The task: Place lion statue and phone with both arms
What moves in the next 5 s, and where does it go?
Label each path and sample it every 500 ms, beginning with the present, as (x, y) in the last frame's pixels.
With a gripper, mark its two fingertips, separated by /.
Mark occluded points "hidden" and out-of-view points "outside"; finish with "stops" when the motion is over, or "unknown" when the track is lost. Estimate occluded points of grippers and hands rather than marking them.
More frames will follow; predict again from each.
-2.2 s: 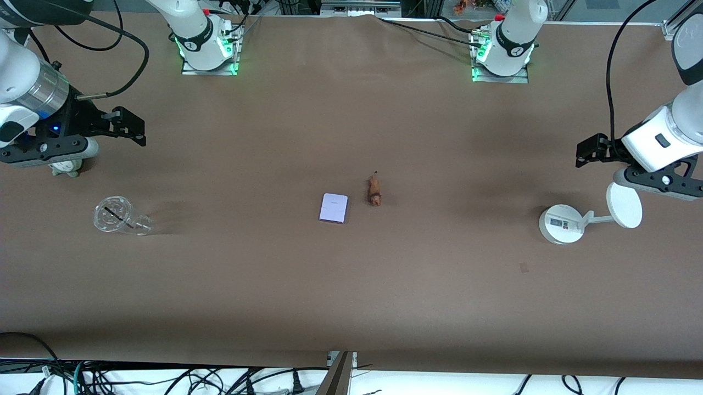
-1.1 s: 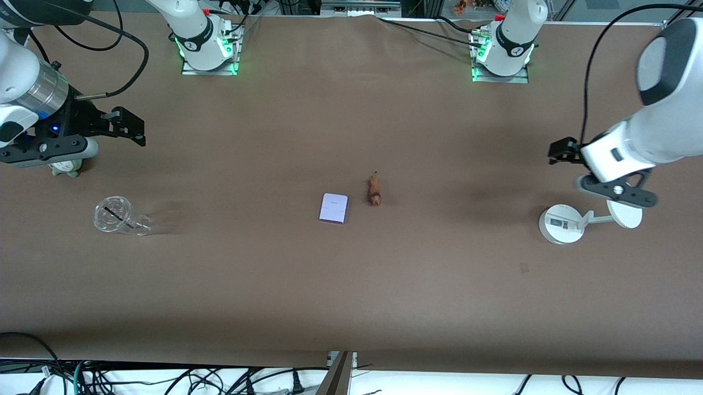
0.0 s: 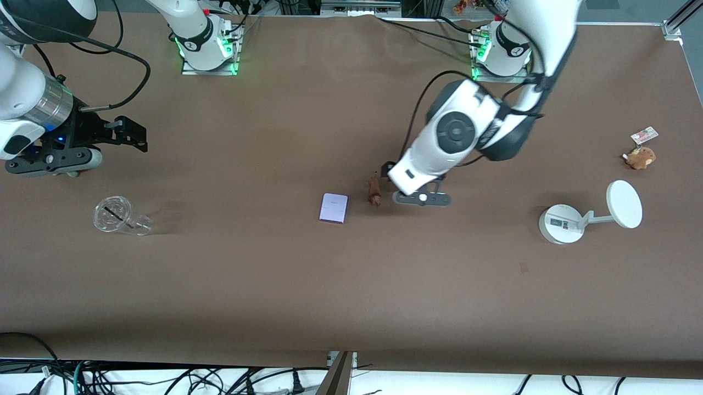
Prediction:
brown lion statue: (375, 191) hidden hidden hidden hidden hidden (512, 225) stops
robot's left gripper: (393, 177)/(425, 180) (366, 188)/(395, 190) (359, 190)/(383, 192) (376, 200)/(387, 200) (451, 214)/(464, 213) (520, 224)/(533, 225) (503, 226)/(514, 228) (501, 226)/(512, 227) (500, 226)/(519, 228) (525, 214)/(560, 217) (548, 198)/(588, 201)
robot's right gripper: (101, 155)/(144, 149) (103, 156)/(146, 150) (104, 156)/(146, 150) (104, 156)/(146, 150) (109, 154)/(151, 149) (174, 157)/(213, 157) (254, 179)/(288, 182) (291, 197)/(322, 199) (310, 208)/(339, 209) (316, 210)/(344, 212) (319, 211)/(346, 212)

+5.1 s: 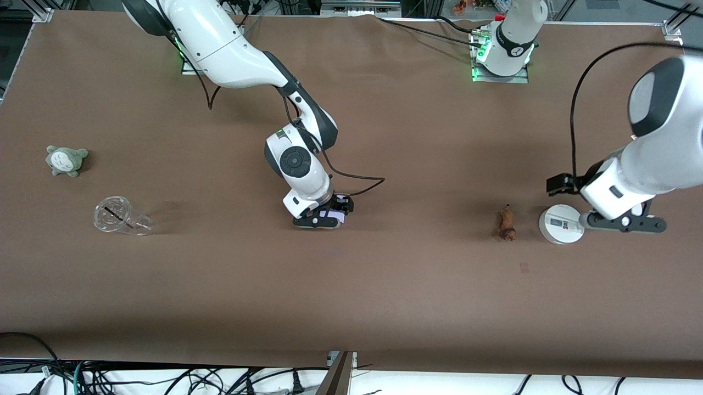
lavender folded phone: (334, 207) (329, 211) (290, 215) (238, 219) (196, 224) (188, 228) stops
robot's left gripper: (551, 193)/(592, 196) (575, 171)/(622, 175) (569, 152)/(614, 158) (563, 149)/(607, 154) (562, 149)/(606, 154) (562, 149)/(606, 154) (562, 148)/(606, 153) stops
robot's right gripper: (320, 211)/(345, 212) (317, 214)/(341, 215) (282, 211)/(309, 211) (216, 219)/(245, 213) (174, 233)/(201, 225) (176, 235)/(201, 228) (173, 236)/(197, 231) (173, 236)/(197, 233) (173, 234)/(200, 230) (147, 216)/(176, 209) (98, 166)/(137, 157)

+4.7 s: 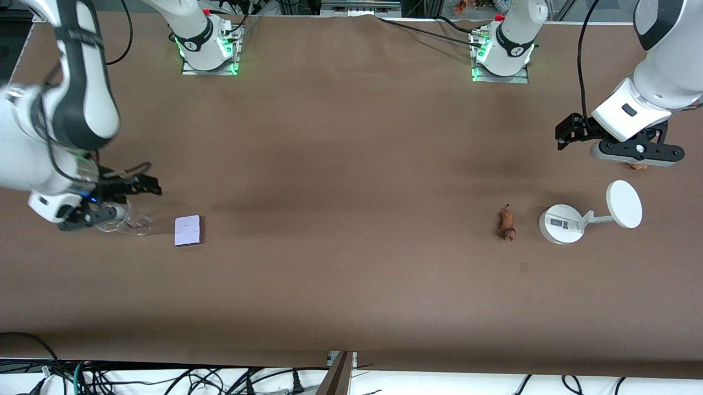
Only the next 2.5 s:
robot's right gripper: (126, 200)/(158, 191) (94, 151)/(138, 142) (105, 147)/(151, 140) (97, 146)/(144, 140) (70, 142)/(116, 136) (71, 129)/(116, 123)

